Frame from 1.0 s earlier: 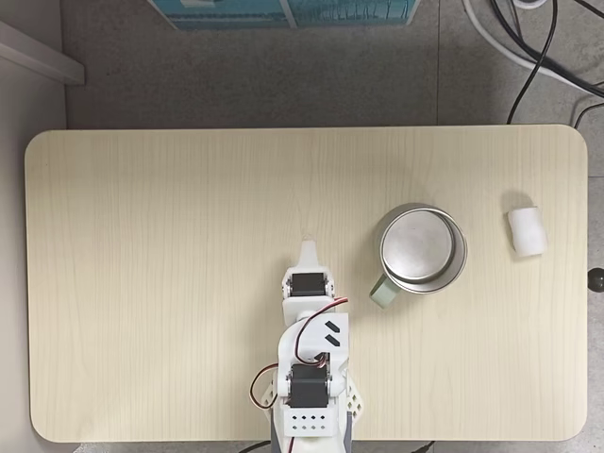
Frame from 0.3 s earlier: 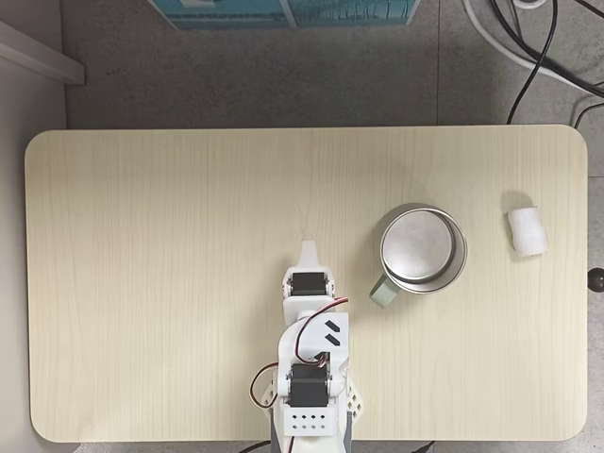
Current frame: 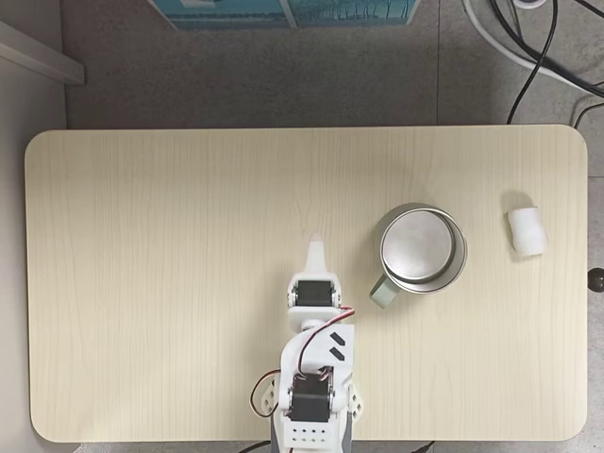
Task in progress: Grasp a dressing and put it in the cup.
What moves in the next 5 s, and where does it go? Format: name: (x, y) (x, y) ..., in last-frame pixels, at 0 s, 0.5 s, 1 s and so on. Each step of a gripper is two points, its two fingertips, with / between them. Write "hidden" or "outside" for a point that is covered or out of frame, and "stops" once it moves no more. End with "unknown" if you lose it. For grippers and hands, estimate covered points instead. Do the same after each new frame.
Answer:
white gauze dressing roll: (528, 231) (528, 231) (528, 231) (528, 231) (528, 231) (526, 232) (519, 233) (521, 235) (520, 239) (523, 243) (499, 246)
white robot gripper: (316, 235)/(316, 241) (346, 246)/(345, 251) (467, 220)/(463, 226) (530, 210)/(517, 229) (547, 207)/(515, 241) (547, 212)/(508, 247) (542, 220)/(506, 249) (536, 220)/(510, 246) (529, 231)/(513, 247) (533, 235)/(517, 251) (511, 238)/(496, 255)

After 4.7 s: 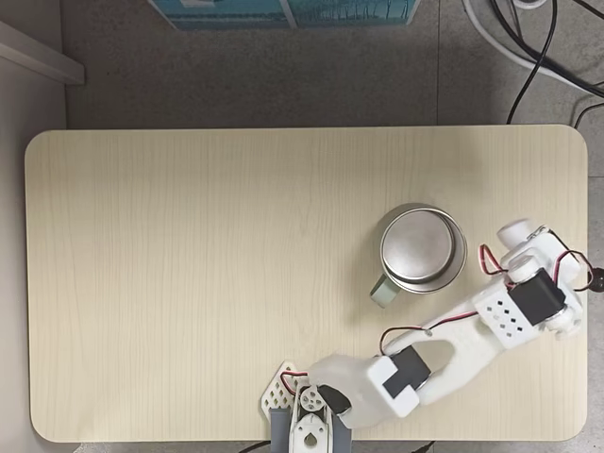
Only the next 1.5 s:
white gauze dressing roll: (524, 244) (483, 248) (442, 251) (418, 253)
white robot gripper: (534, 237)/(519, 252) (495, 239)/(481, 256) (456, 241)/(442, 261) (433, 243)/(419, 263)

